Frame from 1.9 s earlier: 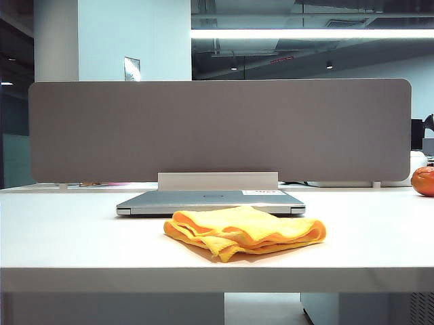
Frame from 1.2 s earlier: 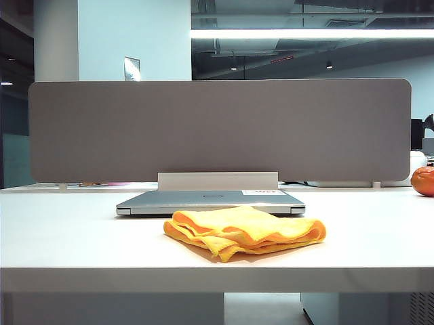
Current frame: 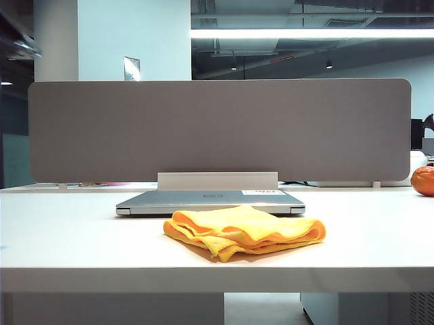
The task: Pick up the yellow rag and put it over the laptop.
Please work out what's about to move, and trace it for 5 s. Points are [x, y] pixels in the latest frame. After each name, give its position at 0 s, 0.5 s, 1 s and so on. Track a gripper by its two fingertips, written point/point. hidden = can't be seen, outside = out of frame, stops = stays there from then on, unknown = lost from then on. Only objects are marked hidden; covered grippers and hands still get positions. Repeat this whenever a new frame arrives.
yellow rag: [244, 232] [244, 232] [244, 232] [244, 232] [245, 231] [253, 230] [262, 177] [237, 137] [218, 160] [209, 184] [190, 180]
robot's left gripper: [31, 54]/[33, 52] [130, 135]/[132, 134] [167, 174]/[169, 174] [161, 199]/[193, 190] [163, 216]/[200, 207] [204, 234]/[212, 232] [241, 153]/[243, 153] [231, 98]/[233, 98] [211, 142]/[213, 142] [170, 176]/[196, 171] [155, 155]/[192, 151]

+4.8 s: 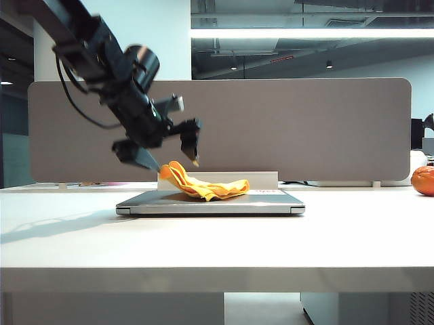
yellow rag: [202, 185] [170, 172] [170, 171] [177, 173] [179, 183] [187, 185] [200, 183] [203, 181] [197, 184] stops
robot's left gripper: [160, 171]/[197, 164] [147, 126]/[182, 123] [156, 126]/[189, 122] [193, 130]/[217, 125] [211, 165]/[235, 159] [221, 170]/[246, 162] [236, 152]/[259, 139] [222, 147]/[229, 145] [207, 155]/[209, 155] [185, 142]/[220, 149] [192, 81]/[193, 81]

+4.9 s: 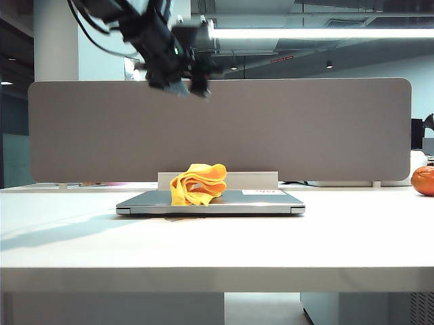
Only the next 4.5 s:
robot's left gripper: [187, 94]/[208, 97] [138, 62]/[140, 62] [97, 57]/[99, 57] [48, 25]/[50, 25] outside outside outside outside outside outside

